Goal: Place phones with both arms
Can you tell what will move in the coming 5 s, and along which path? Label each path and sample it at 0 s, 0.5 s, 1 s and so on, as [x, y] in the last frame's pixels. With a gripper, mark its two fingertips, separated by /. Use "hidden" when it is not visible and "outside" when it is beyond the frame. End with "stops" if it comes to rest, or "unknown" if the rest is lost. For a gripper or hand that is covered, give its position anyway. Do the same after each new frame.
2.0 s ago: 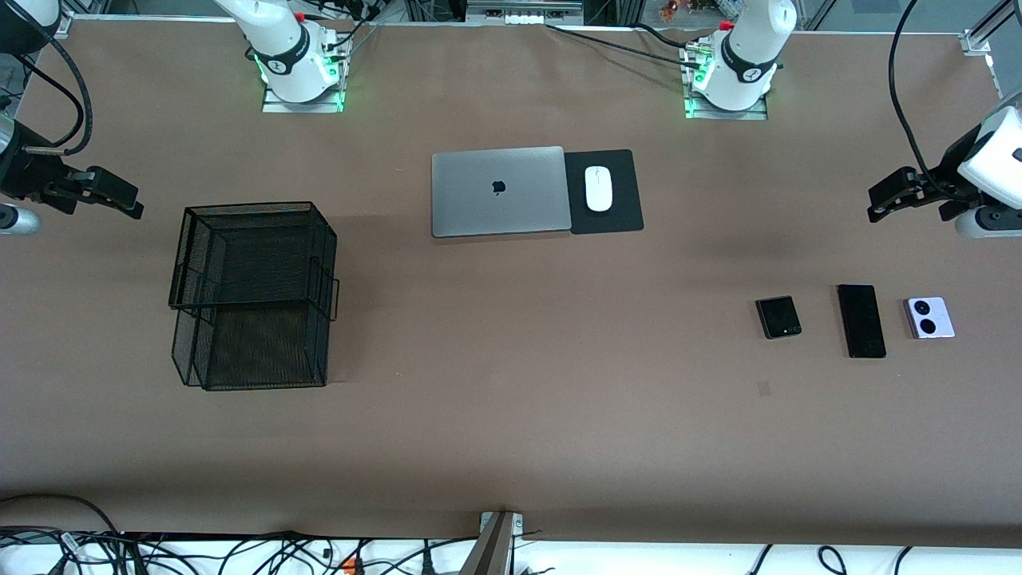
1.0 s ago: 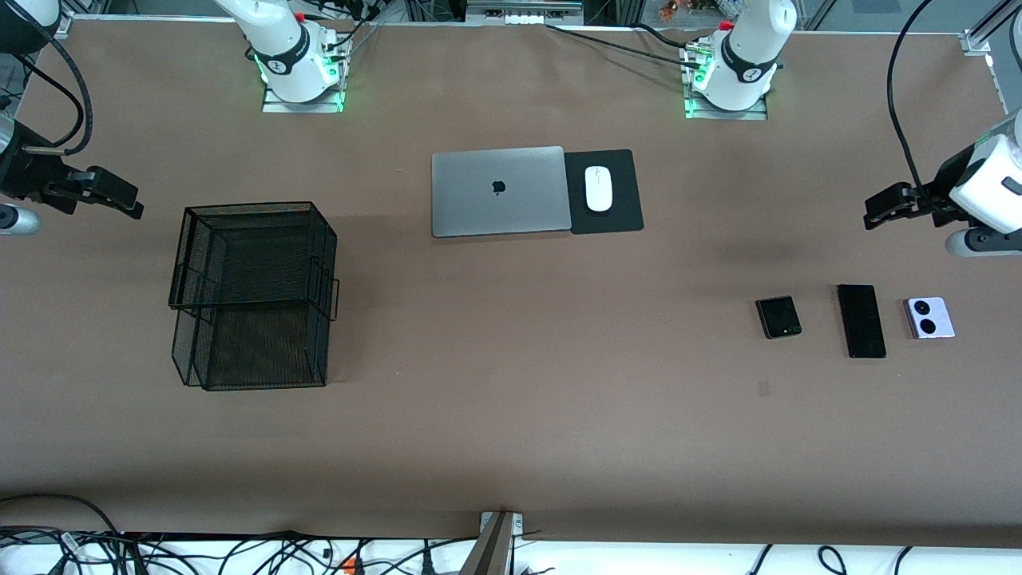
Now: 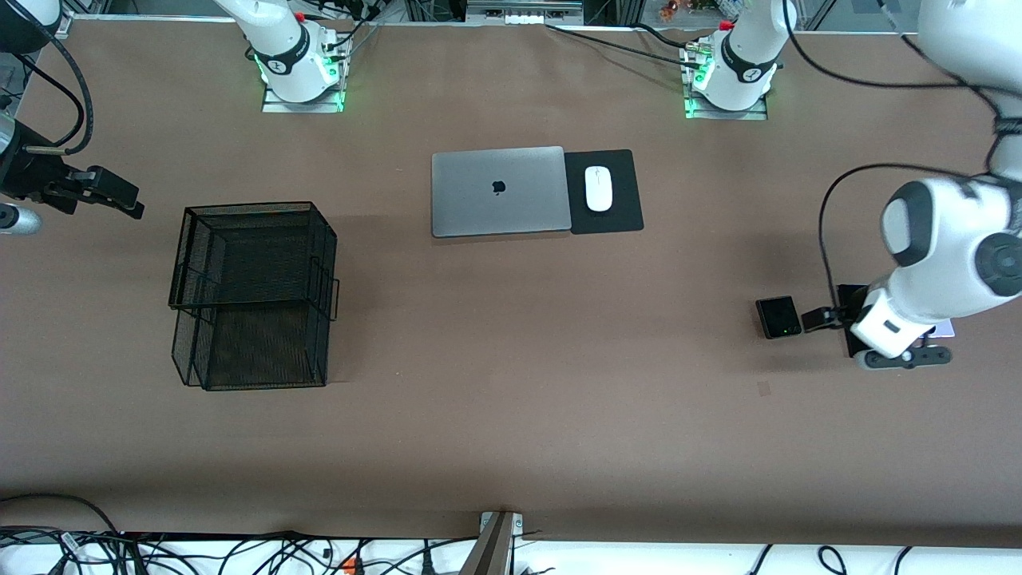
small black folded phone: [778, 316] [778, 316] [778, 316] [779, 320] [782, 326] hidden hidden hidden hidden [537, 308] [537, 308]
robot's left gripper: [806, 328]/[854, 324] [773, 323]/[813, 316] [760, 319]/[799, 312] [756, 318]/[789, 312] [760, 324]/[792, 318] [730, 333]/[766, 334] [596, 318]/[633, 326] [517, 300]/[550, 307] [516, 300]/[552, 308] [560, 311]/[604, 315] [721, 332]/[770, 324]
robot's right gripper: [77, 209]/[138, 214] [77, 209]/[138, 214] [77, 209]/[138, 214] [77, 209]/[138, 214] [77, 209]/[138, 214] [77, 209]/[138, 214] [77, 209]/[138, 214] [77, 209]/[138, 214] [77, 209]/[138, 214] [78, 210]/[139, 214] [132, 221]/[192, 223]

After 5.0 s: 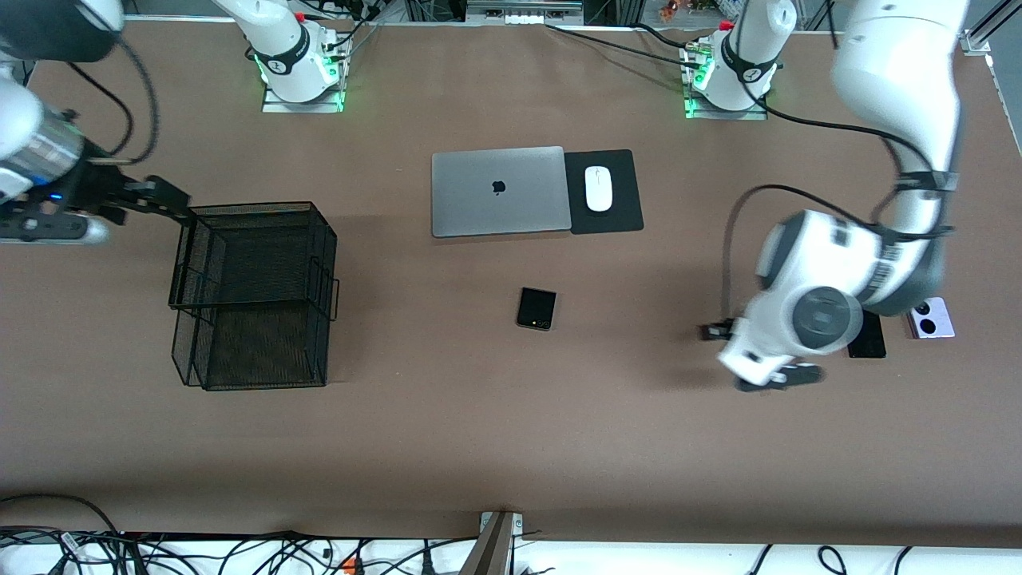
small black folded phone: [537, 308] [537, 308] [537, 308] [537, 308] [537, 308] [537, 308] [537, 308] [535, 310] [521, 300] [494, 271] [419, 253]
long black smartphone: [861, 321] [861, 321] [861, 321] [861, 321] [861, 321] [861, 321] [861, 321] [859, 320] [854, 321] [837, 325] [768, 321]
robot's left gripper: [720, 332]/[769, 324] [842, 334]/[892, 327] [844, 334]/[890, 335] [836, 326]/[879, 328] [837, 326]/[881, 328] [839, 327]/[882, 328] [838, 327]/[881, 329] [840, 328]/[875, 329] [838, 328]/[874, 329] [843, 330]/[880, 333] [746, 332]/[783, 334]
robot's right gripper: [131, 221]/[191, 223] [305, 240]/[361, 247] [447, 246]/[498, 258] [504, 255]/[552, 263] [509, 297]/[553, 301] [511, 305]/[553, 312] [516, 304]/[555, 313] [519, 307]/[552, 314] [509, 300]/[543, 308] [501, 254]/[542, 262] [400, 245]/[447, 248]

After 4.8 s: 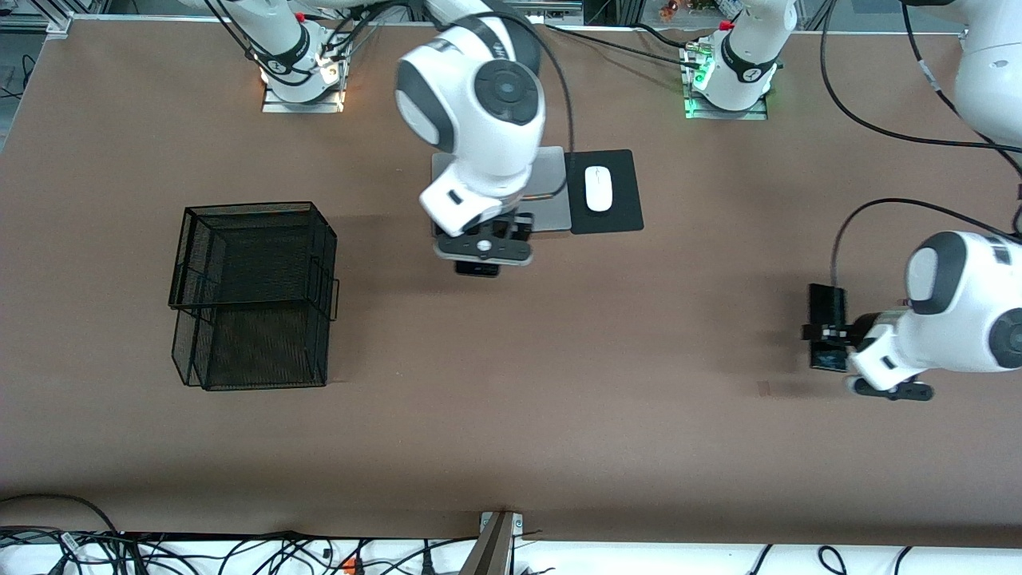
small black folded phone: [479, 256] [348, 251] [217, 246] [195, 253] [214, 266] stops
long black smartphone: [827, 327] [700, 314] [573, 301] [533, 296] stops
robot's left gripper: [809, 334]/[847, 337] [651, 324]/[688, 325] [531, 306]/[565, 305] [508, 301]/[541, 299] [532, 309]/[576, 303] [714, 307]/[763, 293] [874, 322]/[926, 315] [920, 329]/[969, 329] [909, 328]/[955, 330] [906, 323]/[950, 325] [908, 322]/[947, 325]
robot's right gripper: [459, 247]/[503, 252] [291, 245]/[340, 243] [169, 233]/[212, 225] [167, 259]/[209, 252] [190, 269]/[229, 264] [180, 268]/[228, 263] [184, 263]/[236, 259] [314, 260]/[366, 265] [446, 270]/[495, 280] [492, 271]/[539, 270] [498, 285]/[541, 280]

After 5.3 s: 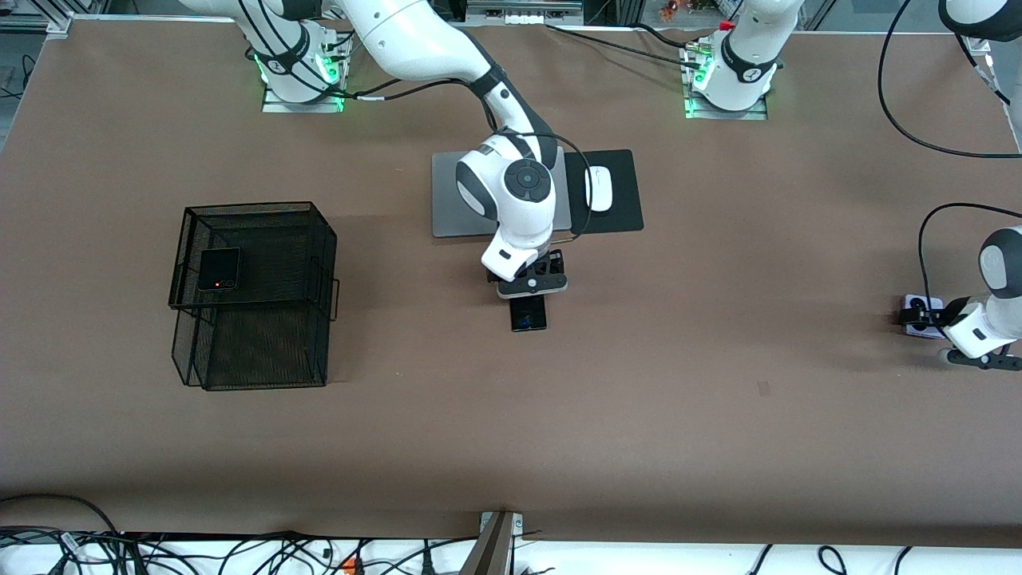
long black smartphone: [527, 294] [527, 294] [527, 294] [523, 279] [461, 257] [340, 257] [262, 248] [261, 243] [271, 250] [278, 255] [279, 256]
lilac folded phone: [926, 316] [889, 310] [807, 321] [684, 320] [605, 326] [555, 315] [538, 311] stops
robot's left gripper: [903, 320]/[941, 325] [865, 315]/[900, 318] [791, 328]/[827, 330] [657, 326]/[697, 327] [587, 336]/[624, 336] [534, 318]/[569, 318] [520, 315]/[555, 317] [539, 335]/[582, 335] [690, 332]/[742, 322] [854, 291]/[923, 294] [894, 234]/[965, 231]
robot's right gripper: [503, 287]/[544, 283] [503, 293]/[543, 288] [509, 295]/[542, 292] [505, 279]/[540, 277] [447, 246]/[490, 245] [305, 250]/[350, 246] [232, 243]/[272, 238] [238, 233]/[275, 229] [248, 247]/[285, 244] [256, 254]/[301, 251] [248, 254]/[297, 249]

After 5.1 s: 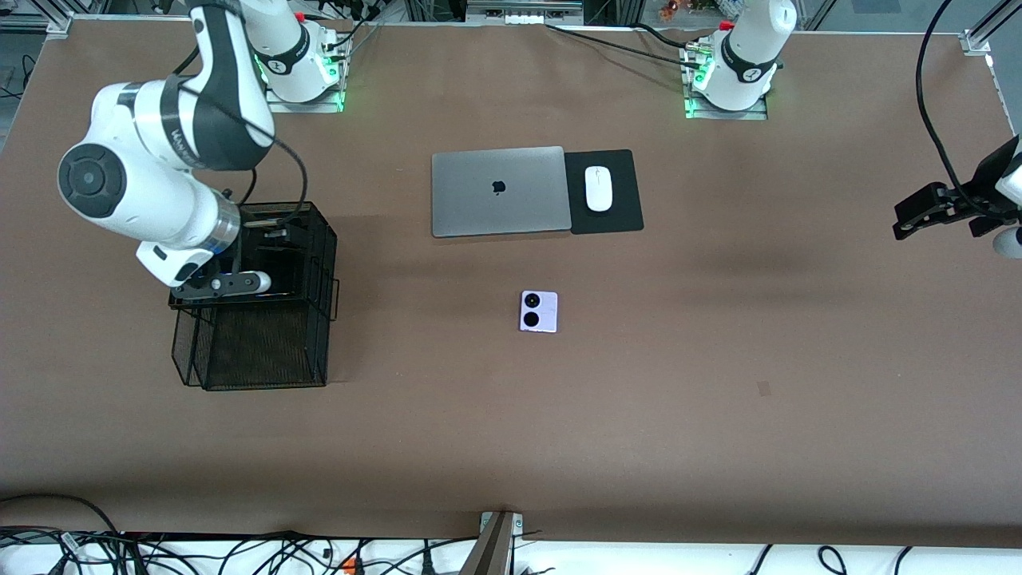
lilac folded phone: [538, 311] [538, 311] [538, 311] [538, 311] [538, 311] [538, 311] [538, 311] [536, 311] [533, 311] [536, 285] hidden
robot's left gripper: [898, 232]/[968, 228] [886, 207]/[954, 204] [882, 214]/[950, 212] [896, 221]/[967, 218] stops
robot's right gripper: [253, 254]/[303, 250] [373, 249]/[423, 255] [466, 259]/[512, 272] [510, 268]/[551, 284] [517, 285]/[556, 298] [518, 301]/[558, 312] [516, 309]/[557, 317] [517, 311]/[556, 319] [516, 310]/[551, 317] [516, 282]/[554, 290] [447, 262]/[492, 265]

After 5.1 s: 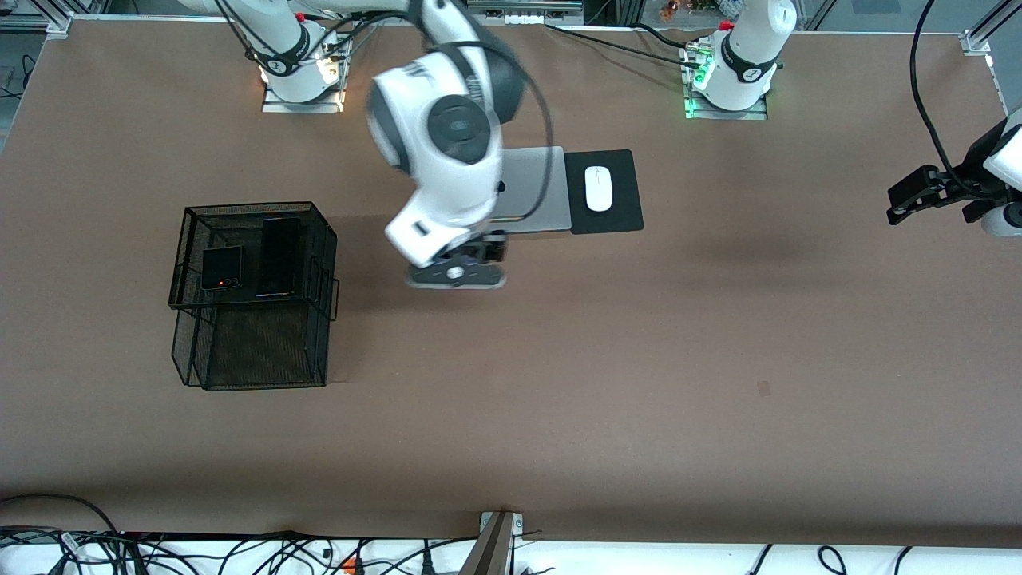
lilac folded phone: hidden [301, 285] [221, 318] [230, 349] [245, 357] [250, 356] stops
robot's right gripper: [427, 265]/[474, 266] [251, 286]/[300, 278] [173, 313]/[218, 301] [213, 348]/[254, 340] [228, 357]/[266, 351] [229, 357]/[273, 352] [211, 344]/[256, 338] [182, 304]/[234, 296] [185, 284]/[243, 278] [141, 251]/[201, 246] [76, 217]/[139, 216]

